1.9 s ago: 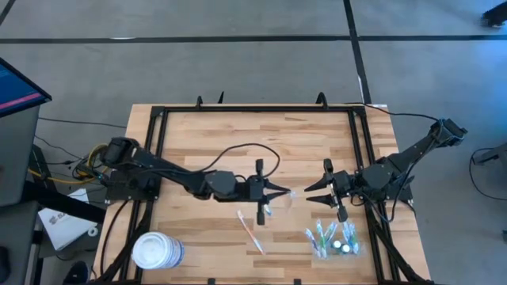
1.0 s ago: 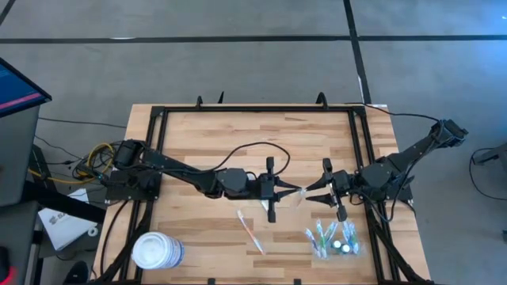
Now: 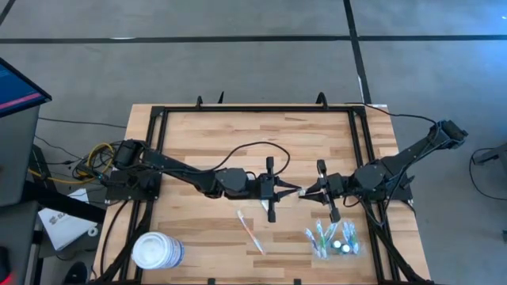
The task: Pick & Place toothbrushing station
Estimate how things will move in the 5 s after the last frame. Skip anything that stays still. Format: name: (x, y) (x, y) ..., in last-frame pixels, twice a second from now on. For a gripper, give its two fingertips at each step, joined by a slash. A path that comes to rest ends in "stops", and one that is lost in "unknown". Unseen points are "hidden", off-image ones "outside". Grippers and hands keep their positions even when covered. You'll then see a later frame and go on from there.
wrapped orange toothbrush: (299, 197) (316, 203) (333, 209) (346, 213) (358, 216) (361, 228) (360, 239) (359, 241) (364, 243) (365, 242) (361, 240)
robot's left gripper: (302, 187)/(302, 188) (300, 179)/(300, 180) stops
robot's right gripper: (298, 197)/(298, 196) (311, 202)/(311, 202) (334, 212)/(334, 211) (351, 209)/(350, 209) (362, 213)/(362, 213) (368, 226)/(367, 226) (367, 240)/(367, 240) (365, 243)/(365, 243) (371, 244)/(371, 244) (371, 242)/(370, 241) (365, 239)/(365, 238)

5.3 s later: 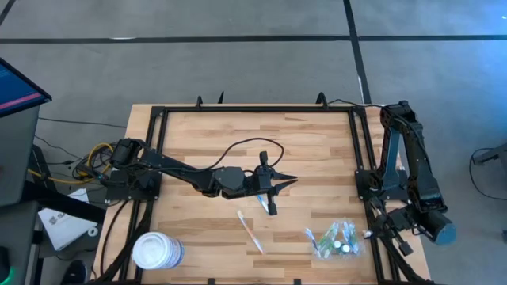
robot's left gripper: (298, 178)/(298, 180) (298, 178)/(298, 180) (298, 178)/(298, 180) (298, 178)/(298, 180) (298, 178)/(298, 180) (298, 178)/(298, 180) (298, 178)/(298, 180) (298, 178)/(298, 180) (296, 183)/(297, 184) (288, 191)/(288, 192) (266, 183)/(266, 184)
robot's right gripper: (364, 237)/(364, 236) (361, 235)/(361, 234) (359, 235)/(359, 235) (355, 233)/(355, 233) (355, 234)/(354, 233) (356, 237)/(354, 233) (359, 240)/(354, 232) (359, 232)/(355, 223) (353, 216)/(349, 207) (345, 223)/(342, 215) (337, 222)/(333, 215)

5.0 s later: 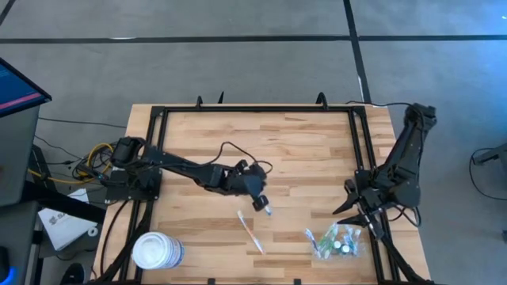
robot's left gripper: (266, 183)/(266, 184) (249, 176)/(251, 178) (239, 174)/(243, 178) (240, 174)/(244, 177) (241, 175)/(245, 177) (245, 173)/(249, 176) (246, 175)/(249, 177) (245, 179)/(247, 180) (248, 181)/(248, 181) (253, 181)/(253, 181) (254, 183)/(254, 183)
robot's right gripper: (337, 222)/(333, 215) (335, 222)/(331, 215) (335, 222)/(331, 215) (335, 223)/(331, 215) (335, 223)/(331, 215) (334, 223)/(331, 215) (334, 223)/(331, 215) (334, 223)/(331, 215) (334, 223)/(331, 215) (334, 223)/(331, 215) (326, 218)/(323, 211)

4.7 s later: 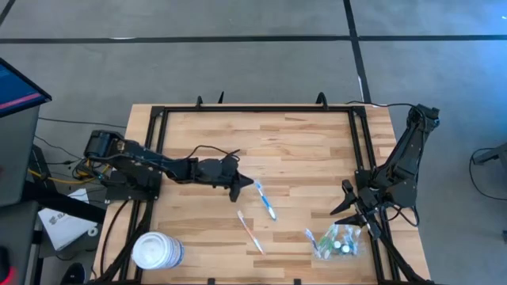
wrapped blue toothbrush: (265, 200) (266, 197) (266, 195) (266, 195) (265, 195) (262, 192) (251, 181) stops
robot's left gripper: (253, 182)/(253, 182) (258, 183)/(258, 183) (261, 183)/(261, 183) (261, 184)/(261, 184) (261, 184)/(261, 184) (261, 185)/(261, 185) (261, 185)/(261, 185) (259, 185)/(259, 185) (252, 182)/(252, 182) (252, 194)/(252, 194) (247, 203)/(247, 203)
robot's right gripper: (334, 223)/(331, 215) (320, 214)/(318, 206) (304, 206)/(302, 199) (287, 200)/(286, 193) (274, 197)/(274, 190) (266, 196)/(266, 190) (265, 194)/(265, 188) (267, 191)/(268, 185) (266, 193)/(267, 187) (258, 192)/(259, 187) (252, 190)/(254, 185)

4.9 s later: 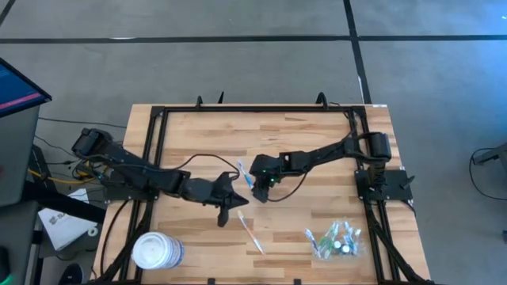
robot's right gripper: (253, 190)/(255, 186) (251, 183)/(253, 179) (251, 182)/(253, 178) (247, 182)/(249, 177) (248, 182)/(250, 177) (250, 180)/(253, 176) (251, 182)/(253, 177) (251, 182)/(254, 177) (251, 183)/(254, 178) (247, 187)/(248, 185) (245, 188)/(246, 187)

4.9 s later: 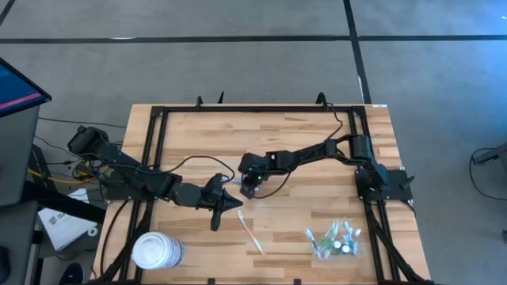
wrapped blue toothbrush: (246, 184) (251, 186) (251, 183) (248, 177) (254, 183) (259, 187) (262, 189) stops
robot's left gripper: (243, 204)/(243, 204) (242, 206)/(242, 206) (242, 205)/(242, 205) (243, 205)/(243, 205) (244, 202)/(244, 202) (245, 197)/(245, 197) (244, 199)/(244, 199) (246, 194)/(246, 194) (255, 188)/(255, 195) (256, 186)/(256, 194) (256, 185)/(256, 190)
robot's right gripper: (246, 187)/(246, 187) (243, 188)/(243, 188) (246, 181)/(246, 181) (257, 179)/(257, 179) (263, 182)/(263, 182) (264, 189)/(264, 189) (266, 190)/(266, 190) stops

